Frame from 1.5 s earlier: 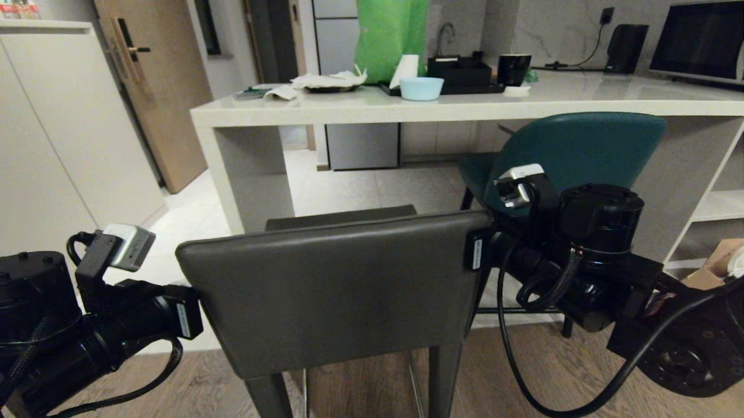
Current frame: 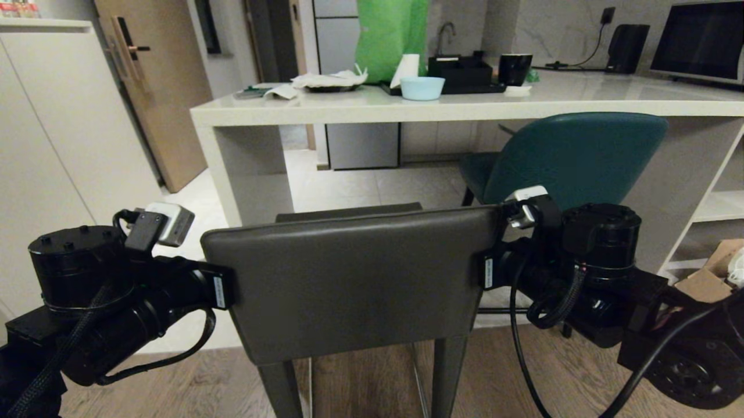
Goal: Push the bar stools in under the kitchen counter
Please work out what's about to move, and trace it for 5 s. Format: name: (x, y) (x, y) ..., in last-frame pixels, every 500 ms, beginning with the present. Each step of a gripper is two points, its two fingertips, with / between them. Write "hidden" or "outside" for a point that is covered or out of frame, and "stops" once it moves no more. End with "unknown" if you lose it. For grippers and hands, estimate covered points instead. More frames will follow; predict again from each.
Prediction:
left gripper: (265, 255)/(267, 269) (266, 255)/(269, 269) (266, 254)/(269, 268) (266, 253)/(269, 267) (266, 254)/(269, 268) (259, 256)/(261, 269) (208, 246)/(210, 255) (134, 253)/(138, 261) outside outside outside
right gripper: (455, 244)/(453, 255) (459, 255)/(458, 267) (459, 255)/(458, 267) (459, 255)/(458, 267) (459, 253)/(458, 265) (461, 254)/(460, 266) (510, 235)/(509, 244) (609, 224)/(606, 232) outside outside outside

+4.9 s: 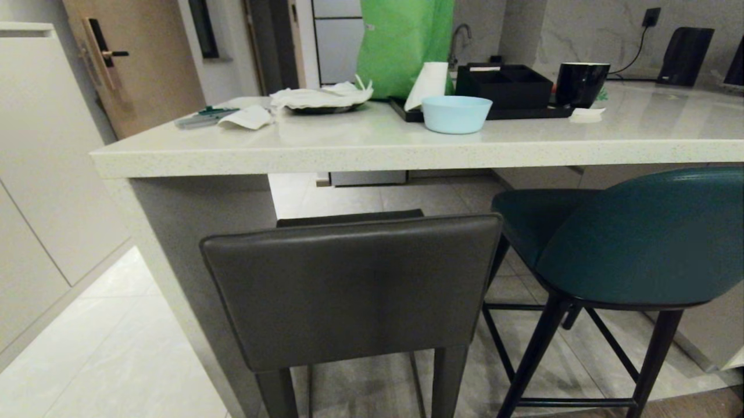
grey leather bar stool: (355, 317) (356, 296) (358, 275) (358, 254) (359, 239) (349, 238) (313, 238) (277, 238) (239, 238) (229, 249) (230, 259)

